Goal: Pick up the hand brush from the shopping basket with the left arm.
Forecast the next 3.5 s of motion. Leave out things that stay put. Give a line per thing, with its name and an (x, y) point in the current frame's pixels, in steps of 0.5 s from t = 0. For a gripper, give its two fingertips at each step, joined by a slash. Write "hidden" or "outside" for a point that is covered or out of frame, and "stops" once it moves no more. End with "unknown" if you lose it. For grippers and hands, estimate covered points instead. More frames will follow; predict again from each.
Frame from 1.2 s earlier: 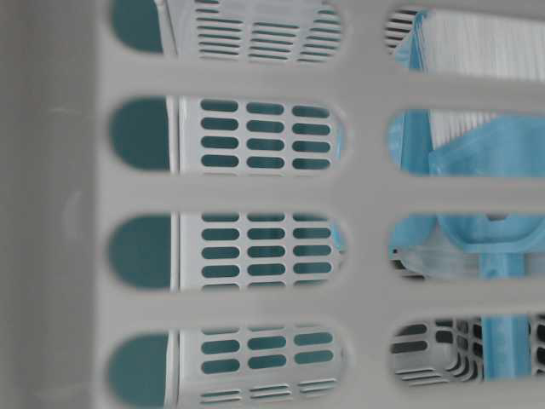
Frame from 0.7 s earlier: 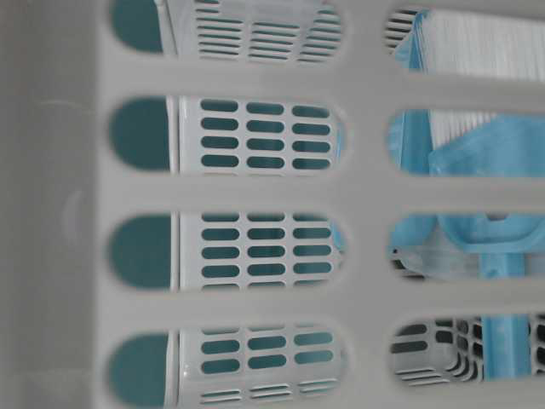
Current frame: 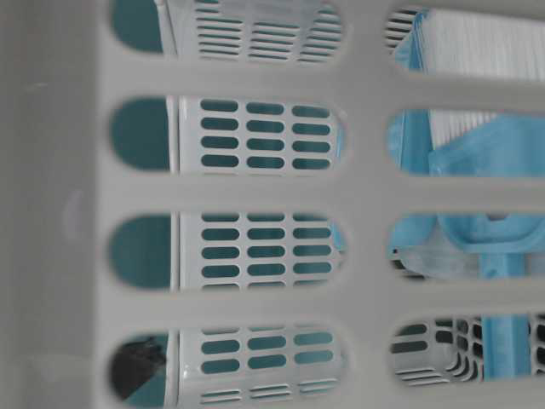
blue hand brush: (496, 175) (496, 175) (496, 175) (496, 175) (500, 176) (467, 177) (336, 175) hidden
robot gripper: outside outside (499, 356)/(451, 332) (534, 351)/(493, 325) (538, 346)/(510, 325) (510, 344)/(493, 327) (422, 351)/(404, 334) outside

